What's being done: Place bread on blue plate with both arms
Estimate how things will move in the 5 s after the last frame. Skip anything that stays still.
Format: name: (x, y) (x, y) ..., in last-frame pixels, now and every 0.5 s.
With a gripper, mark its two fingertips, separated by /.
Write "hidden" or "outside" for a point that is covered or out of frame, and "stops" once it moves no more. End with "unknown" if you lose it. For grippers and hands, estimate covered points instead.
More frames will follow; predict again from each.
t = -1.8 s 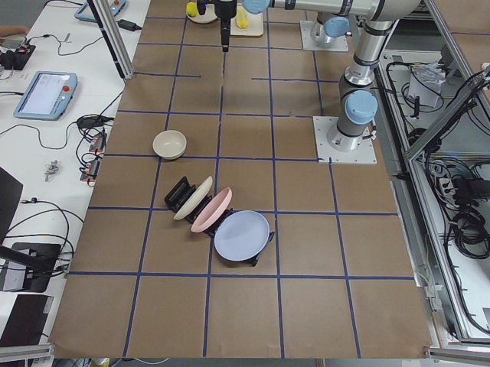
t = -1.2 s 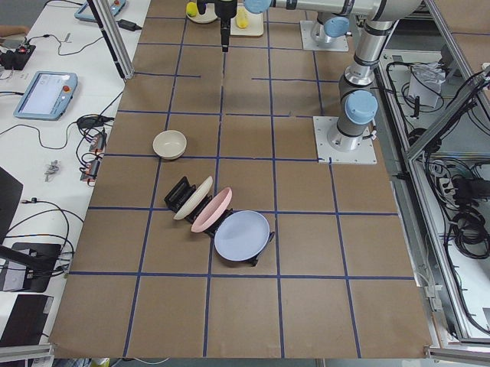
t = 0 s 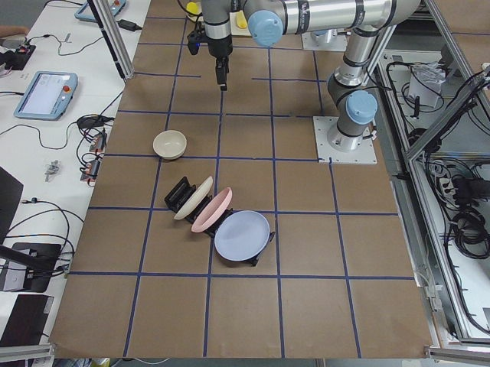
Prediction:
yellow bread: (242, 18) (242, 18) (242, 18) (242, 18) (242, 17) (240, 7) (238, 0) hidden hidden hidden hidden
robot's left gripper: (224, 89)/(226, 73) (231, 136)/(235, 115) (246, 191)/(250, 165) (248, 242)/(252, 214) (238, 259)/(243, 233) (236, 262)/(242, 237) (233, 267)/(239, 242) (229, 262)/(234, 245) (230, 257)/(232, 248) stops
robot's right gripper: outside (249, 5)/outside (244, 13)/(230, 8) (245, 21)/(232, 16) (244, 22)/(236, 19) (241, 11)/(239, 10) outside outside stops

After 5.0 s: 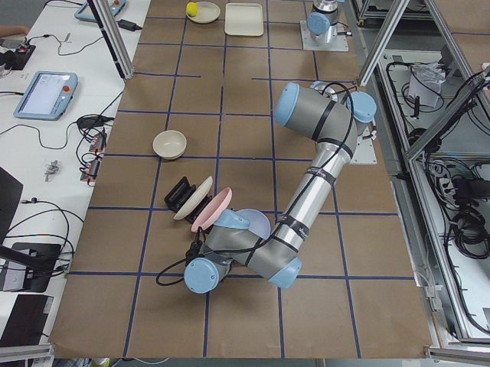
blue plate: (243, 233) (243, 233) (243, 233) (247, 229) (252, 224) (254, 198) (254, 157) hidden hidden hidden (224, 80)
robot's left gripper: (230, 259)/(233, 249) (233, 260)/(235, 252) (234, 258)/(235, 254) (233, 255)/(234, 253) (236, 250)/(237, 249) (247, 227)/(248, 225) (245, 178)/(246, 176) (223, 131)/(223, 129) (217, 102)/(217, 101) (218, 85)/(218, 83) (220, 80)/(219, 78)

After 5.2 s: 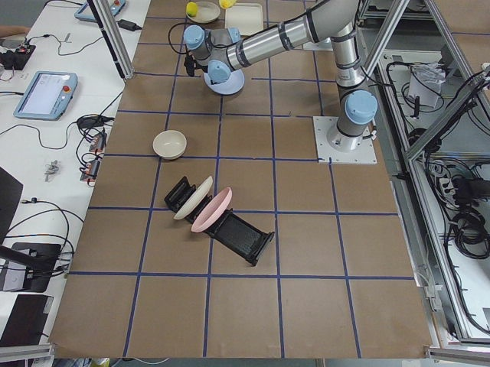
yellow bread: (227, 1) hidden hidden hidden hidden (224, 81) stops
robot's left gripper: (218, 82)/(218, 78) (215, 86)/(213, 70) (212, 93)/(211, 76) (212, 97)/(213, 80) (212, 76)/(215, 61) (211, 69)/(215, 54) (213, 64)/(216, 48) (219, 61)/(220, 45) stops
robot's right gripper: (229, 1)/outside (221, 25)/(219, 25) (216, 46)/(214, 45) (218, 64)/(217, 63) (225, 76)/(220, 72) (223, 55)/(212, 44) (230, 1)/outside outside outside outside outside

